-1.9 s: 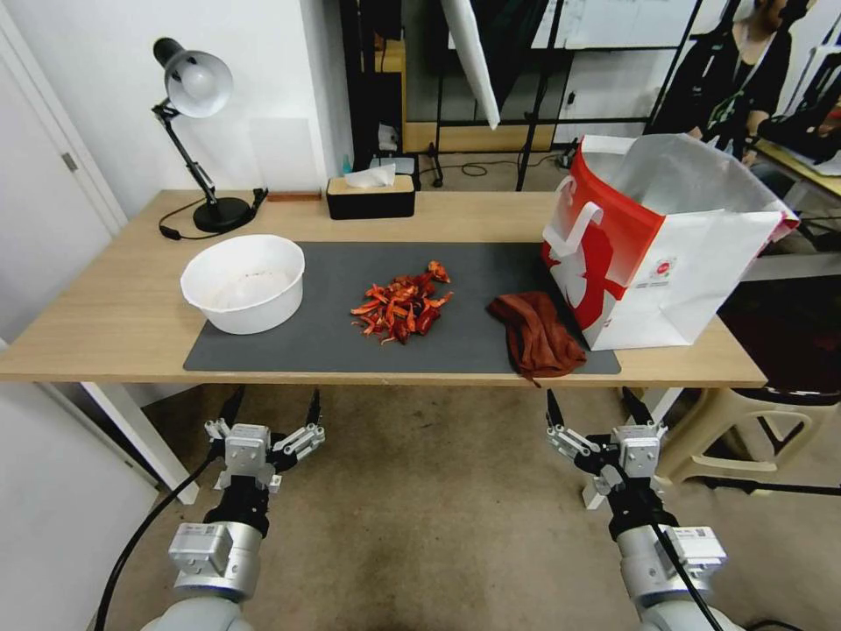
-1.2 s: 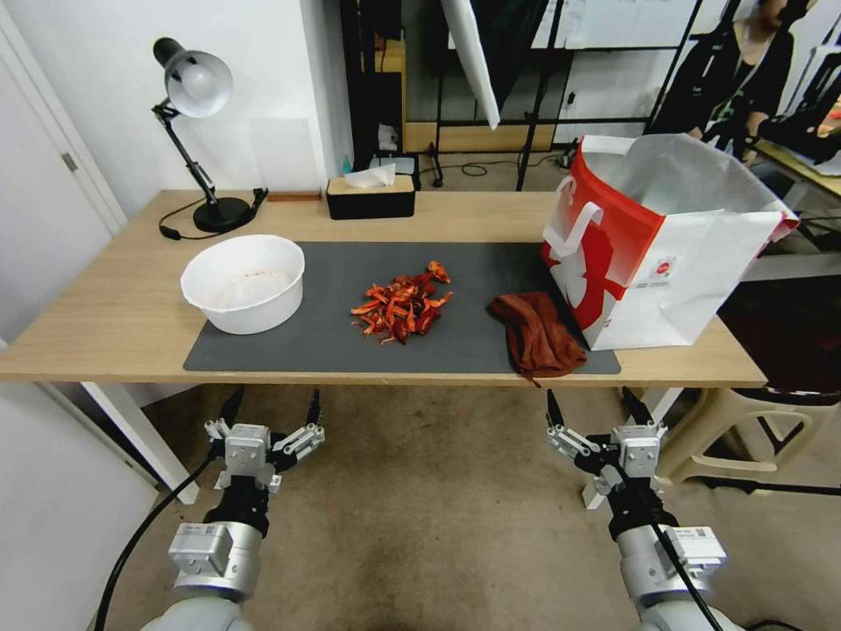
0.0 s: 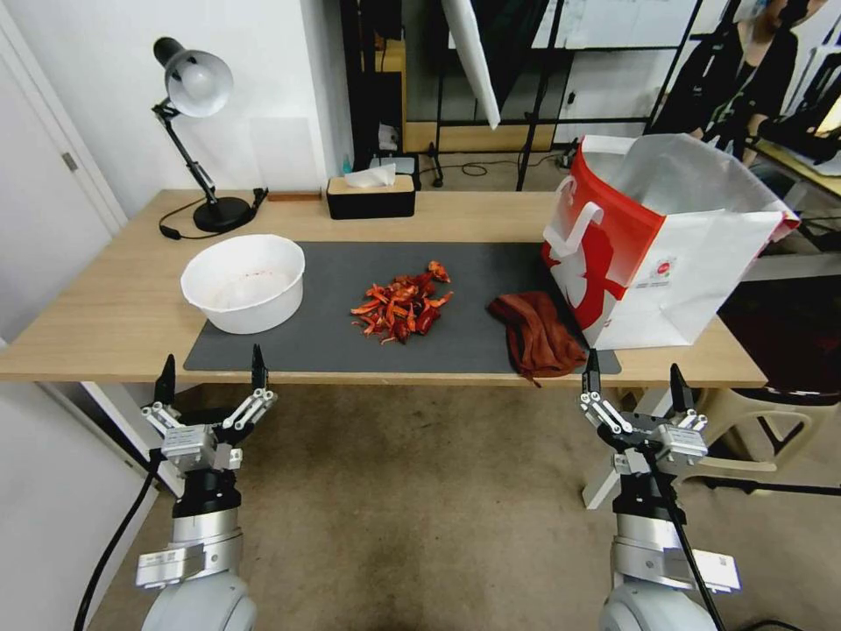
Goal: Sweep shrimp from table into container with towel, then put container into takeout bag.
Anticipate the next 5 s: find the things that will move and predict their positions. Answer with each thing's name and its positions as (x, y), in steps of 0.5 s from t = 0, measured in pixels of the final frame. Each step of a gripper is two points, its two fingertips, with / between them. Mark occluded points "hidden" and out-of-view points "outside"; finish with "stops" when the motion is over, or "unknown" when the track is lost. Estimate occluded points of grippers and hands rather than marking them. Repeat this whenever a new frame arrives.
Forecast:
robot's left gripper: (175, 360)/(256, 350) (178, 357)/(258, 349) (168, 330)/(245, 327) (166, 278)/(236, 280) (179, 261)/(242, 278) (173, 236)/(229, 271) (194, 251)/(237, 299) (200, 271)/(229, 326) (223, 281)/(241, 338) (228, 277)/(234, 335) (241, 274)/(230, 329)
robot's right gripper: (674, 367)/(595, 352) (666, 369)/(588, 356) (658, 371)/(580, 360) (650, 373)/(572, 362) (648, 373)/(571, 362) (642, 372)/(567, 360) (641, 369)/(567, 357) (632, 369)/(560, 357) (636, 368)/(564, 355) stops

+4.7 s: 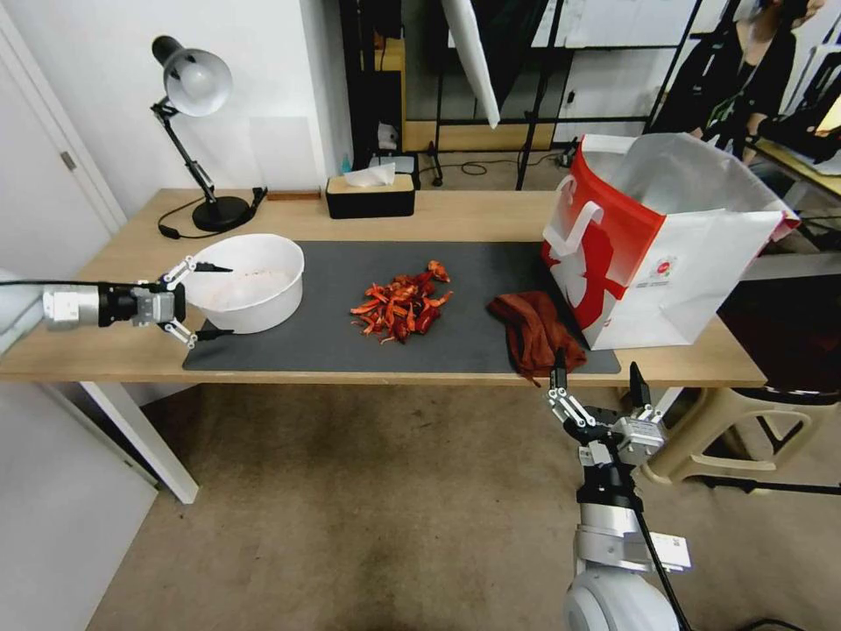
white plastic bowl: (244, 283) (244, 283) (244, 283) (244, 283) (258, 275) (260, 266) (281, 259) (300, 300) (311, 371) (326, 415) (338, 446)
robot's left gripper: (229, 273)/(230, 331) (242, 280)/(225, 332) (241, 290)/(218, 332) (241, 302)/(224, 329) (238, 315)/(233, 322) (236, 315)/(236, 315) (247, 301)/(247, 301) (279, 354)/(278, 354) (263, 442)/(263, 442) (270, 461)/(269, 461) (282, 492)/(282, 492)

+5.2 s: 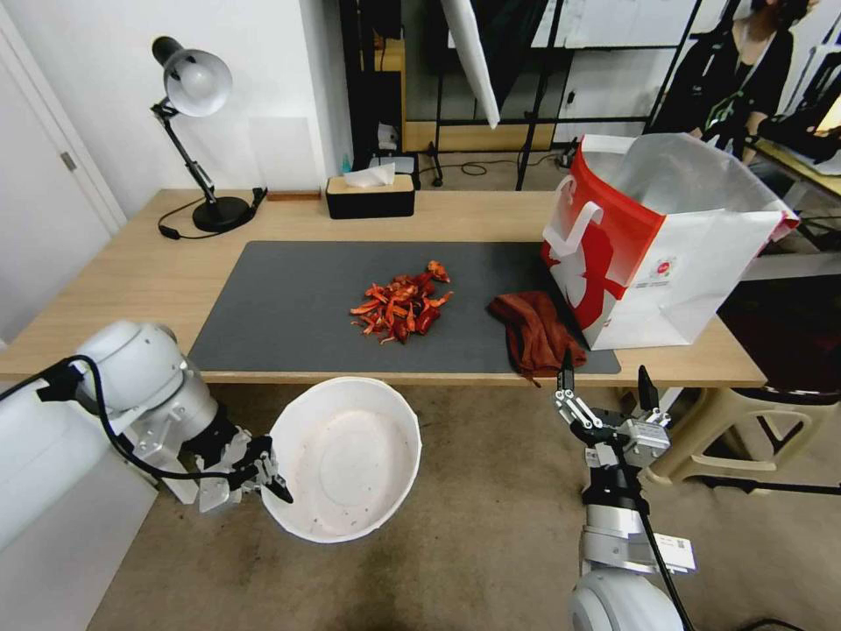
white plastic bowl: (342, 459) (352, 465) (365, 470) (376, 464) (385, 451) (393, 443) (398, 436) (403, 433) (417, 434) (413, 425) (403, 419)
robot's left gripper: (288, 499)/(288, 500) (300, 509)/(300, 509) (314, 508)/(313, 508) (328, 499)/(327, 500) (335, 480)/(335, 480) (344, 477)/(344, 477) (347, 467)/(347, 467) (354, 463)/(353, 463) (355, 464)/(355, 464) (360, 449)/(360, 449) (353, 448)/(353, 448)
robot's right gripper: (642, 369)/(570, 353) (644, 369)/(572, 354) (646, 371)/(574, 355) (651, 375)/(578, 358) (653, 378)/(579, 360) (649, 378)/(575, 361) (643, 374)/(572, 357) (636, 366)/(566, 349) (620, 352)/(553, 336) (619, 338)/(554, 322) (608, 317)/(546, 306)

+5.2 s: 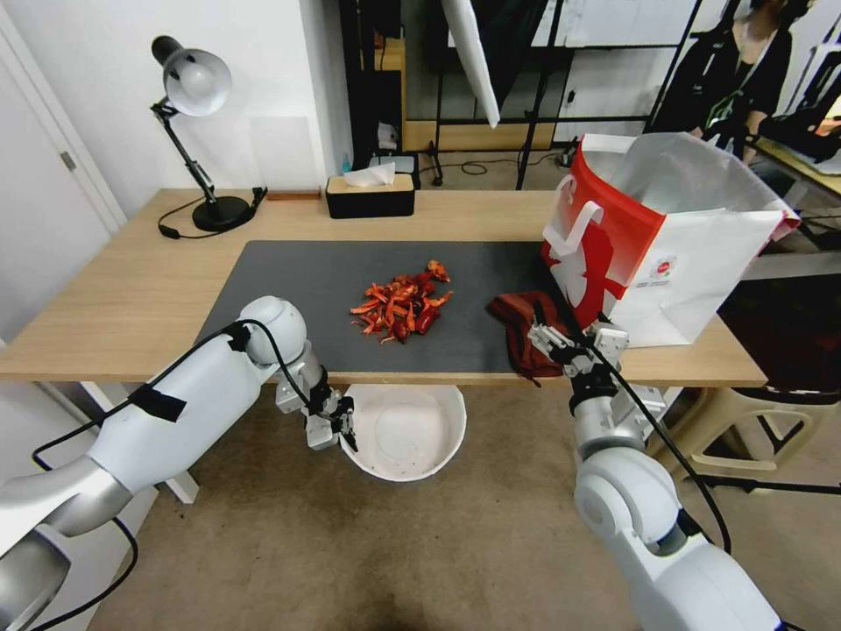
reddish-brown towel: (537, 334) (537, 334) (537, 334) (537, 334) (535, 333) (532, 330) (530, 326) (529, 322) (522, 283) (515, 237) (492, 231)
robot's right gripper: (597, 312)/(538, 301) (571, 301)/(516, 293) (568, 314)/(514, 307) (566, 325)/(513, 319) (568, 325)/(515, 319) (557, 325)/(519, 321) (543, 322)/(533, 321) (539, 322)/(539, 322) (539, 273)/(539, 273) (530, 228)/(530, 228) (499, 204)/(498, 204)

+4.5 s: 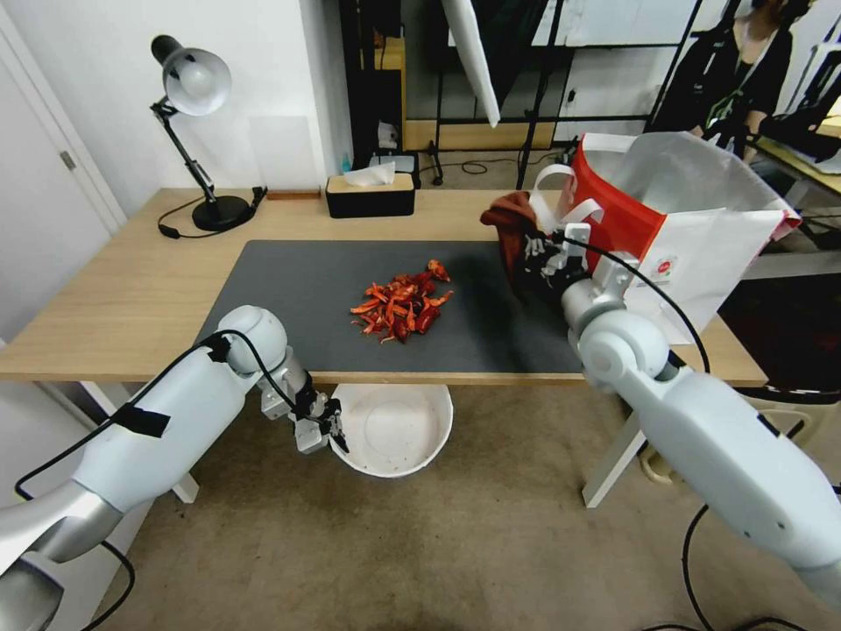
reddish-brown towel: (515, 237) (492, 231) (469, 225) (452, 242) (444, 256) (439, 263) (433, 271) (431, 279) (430, 284) (429, 292) (427, 299)
pile of red shrimp: (401, 305) (401, 305) (401, 305) (401, 305) (401, 305) (401, 306) (400, 308) (399, 311) (397, 315) (393, 321) (388, 325)
robot's right gripper: (530, 228)/(530, 228) (499, 204)/(498, 204) (480, 209)/(479, 209) (462, 229)/(461, 229) (457, 239)/(457, 239) (450, 261)/(449, 261) (444, 266)/(443, 266) (441, 281)/(441, 282) (442, 285)/(442, 285) (441, 296)/(441, 296) (438, 307)/(437, 307)

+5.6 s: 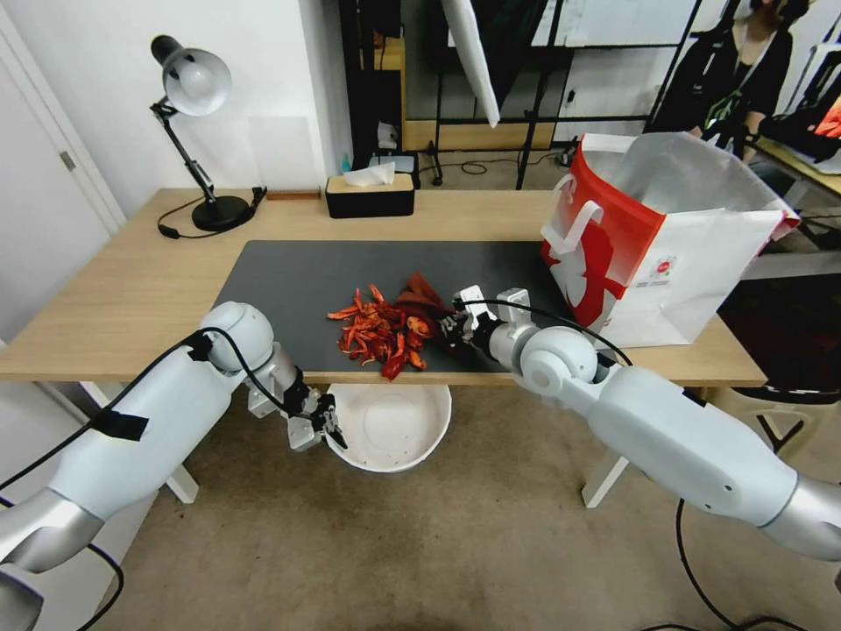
white plastic bowl: (388, 411) (390, 414) (393, 414) (396, 414) (398, 413) (394, 411) (390, 411) (388, 411) (386, 411) (373, 412) (365, 413)
reddish-brown towel: (423, 309) (423, 314) (422, 321) (427, 332) (430, 344) (430, 356) (430, 363) (428, 356) (427, 350) (419, 282) (414, 246)
pile of red shrimp: (382, 331) (378, 335) (376, 338) (373, 342) (368, 351) (367, 365) (367, 368) (365, 372) (364, 376) stops
robot's left gripper: (342, 445)/(342, 445) (345, 447)/(345, 447) (348, 448)/(347, 448) (349, 448)/(349, 448) (352, 446)/(352, 447) (349, 447)/(349, 447) (346, 446)/(346, 446) (346, 446)/(346, 446) (343, 447)/(342, 447) (327, 451)/(327, 451) (319, 452)/(318, 452)
robot's right gripper: (435, 317)/(435, 317) (433, 323)/(433, 323) (431, 327)/(431, 327) (434, 334)/(434, 334) (434, 343)/(434, 344) (437, 350)/(437, 350) (435, 354)/(435, 354) (433, 362)/(433, 362) (434, 347)/(433, 347) (437, 256)/(437, 256) (394, 225)/(394, 226)

